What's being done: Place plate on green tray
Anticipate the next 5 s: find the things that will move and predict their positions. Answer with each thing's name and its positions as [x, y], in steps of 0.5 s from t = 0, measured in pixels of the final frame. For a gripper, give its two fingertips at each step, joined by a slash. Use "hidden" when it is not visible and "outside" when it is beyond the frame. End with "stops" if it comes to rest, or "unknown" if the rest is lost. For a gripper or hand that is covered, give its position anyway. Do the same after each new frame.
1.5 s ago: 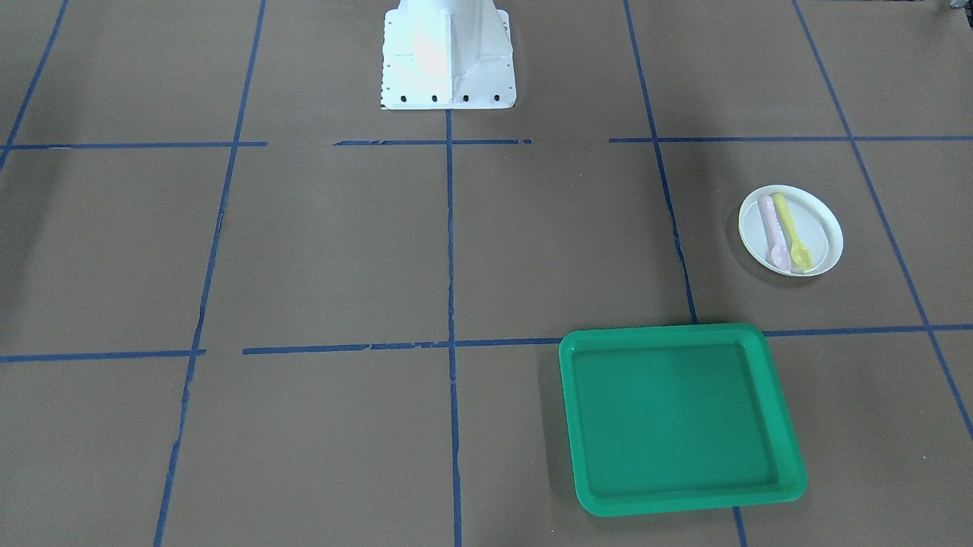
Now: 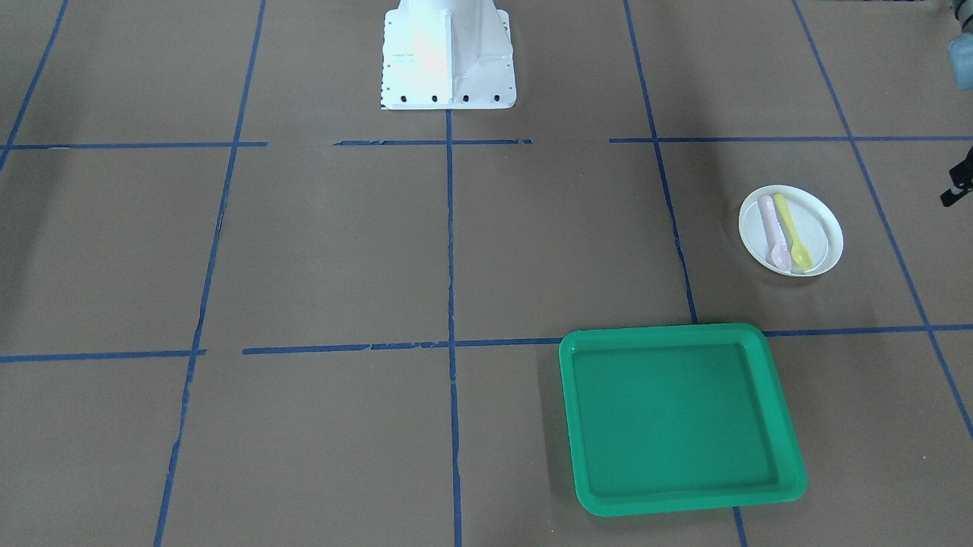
white plate: [791, 231] [791, 231] [791, 231] [791, 231] [768, 227] [743, 238] [719, 304] [695, 370] [685, 399] [682, 411] [678, 422]
yellow spoon: [794, 236] [794, 236] [794, 236] [794, 236] [770, 231] [745, 242] [723, 307] [702, 372] [691, 401] [687, 413] [682, 425]
pink spoon: [775, 236] [775, 236] [775, 236] [775, 236] [751, 233] [725, 246] [703, 314] [680, 381] [671, 411] [667, 423] [663, 435]
robot's left gripper: outside/[945, 204] [903, 238]/[858, 235] [870, 235]/[830, 234] [847, 235]/[819, 234] [824, 235]/[823, 235] [785, 223]/[784, 223] [726, 286]/[725, 286] [728, 349]/[727, 350] [736, 383]/[735, 383] [732, 399]/[731, 399] [739, 401]/[728, 405]

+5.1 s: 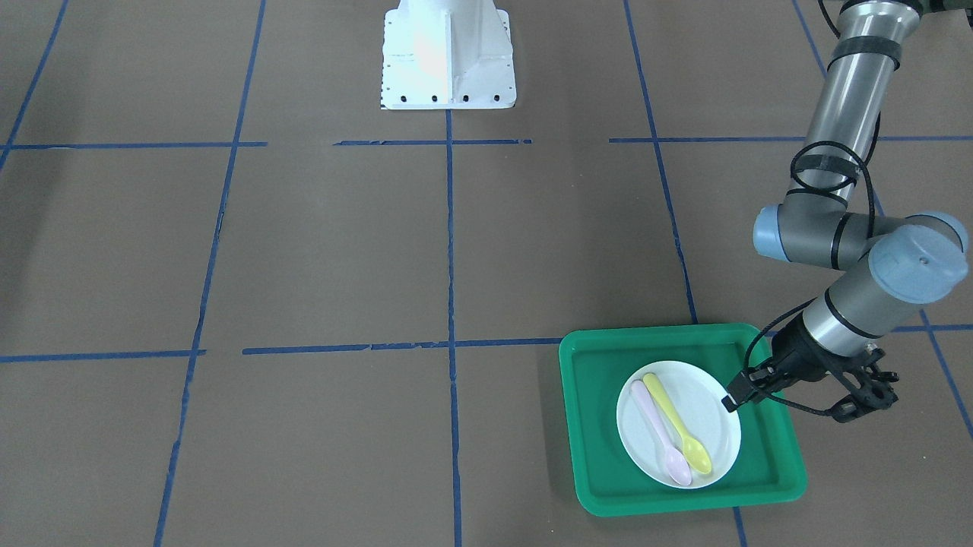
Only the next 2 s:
robot's left gripper: [744, 401]/[728, 406] [818, 372]/[782, 380] outside/[935, 328] outside outside

